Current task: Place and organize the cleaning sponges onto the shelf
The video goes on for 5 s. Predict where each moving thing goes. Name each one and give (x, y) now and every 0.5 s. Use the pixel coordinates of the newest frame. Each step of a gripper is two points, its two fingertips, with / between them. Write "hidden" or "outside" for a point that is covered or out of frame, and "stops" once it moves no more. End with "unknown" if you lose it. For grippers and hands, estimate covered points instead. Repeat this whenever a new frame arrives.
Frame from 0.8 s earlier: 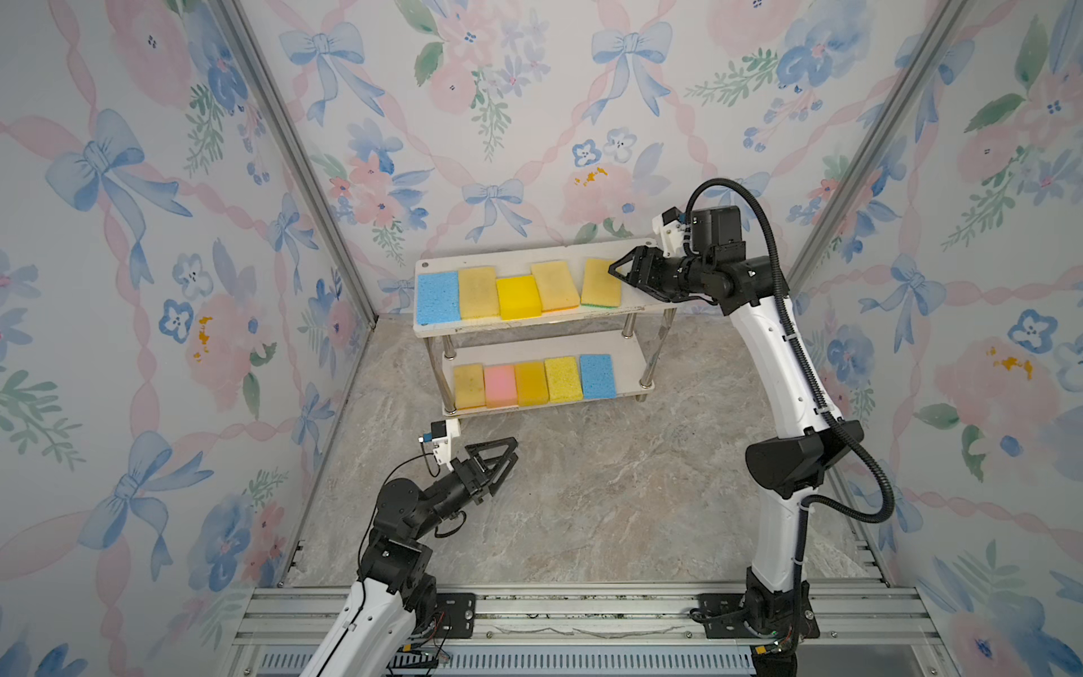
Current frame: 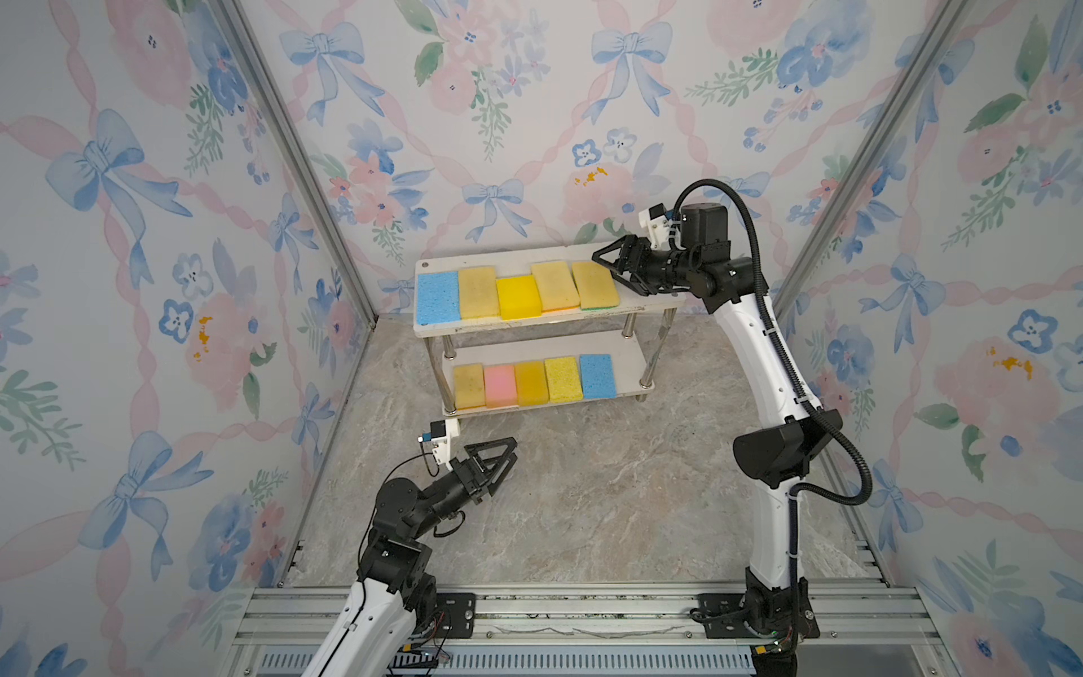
robot's left gripper: (515, 456)/(514, 442) (515, 458)/(515, 443) (512, 458)/(512, 444) (504, 450)/(513, 438) (469, 441)/(495, 426) (419, 442)/(458, 430) (409, 447)/(449, 433) (409, 429)/(452, 414) (424, 392)/(473, 389) (431, 407)/(474, 408) (437, 397)/(480, 400)
robot's right gripper: (593, 256)/(609, 272) (599, 252)/(615, 268) (649, 237)/(665, 256) (686, 279)/(704, 297) (704, 343)/(736, 348) (705, 377)/(745, 372) (696, 400)/(737, 397) (693, 398)/(733, 394) (698, 399)/(739, 396) (699, 399)/(740, 397) (690, 405)/(729, 403)

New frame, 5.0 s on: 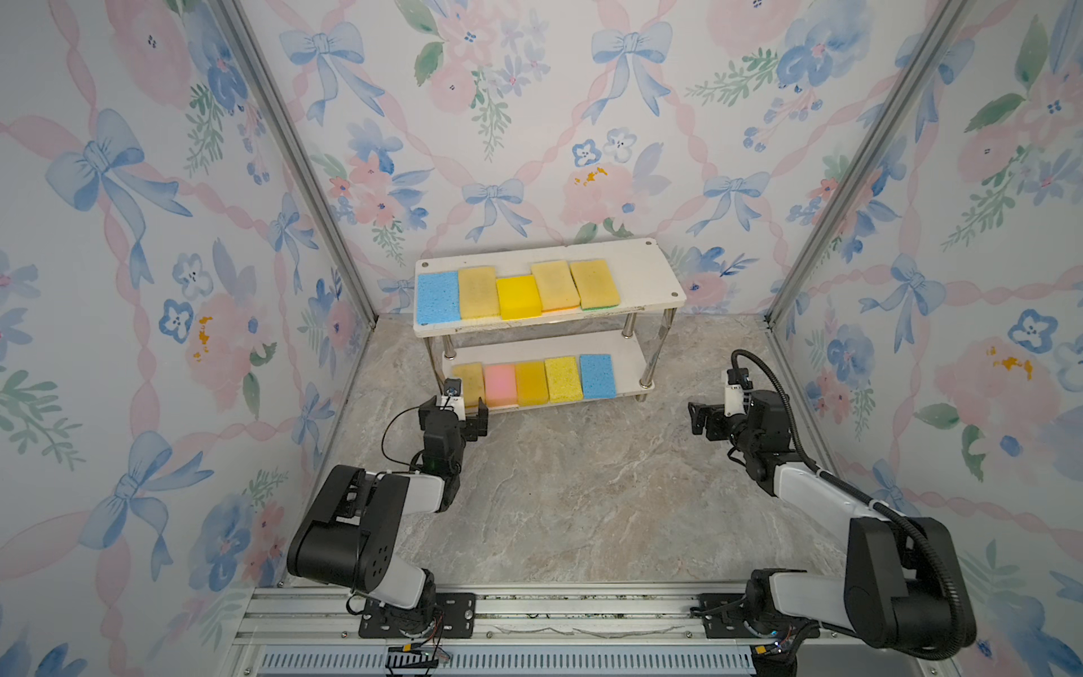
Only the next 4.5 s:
robot's left gripper: (437, 397)/(480, 400) (425, 412)/(469, 411) (421, 408)/(465, 405) stops

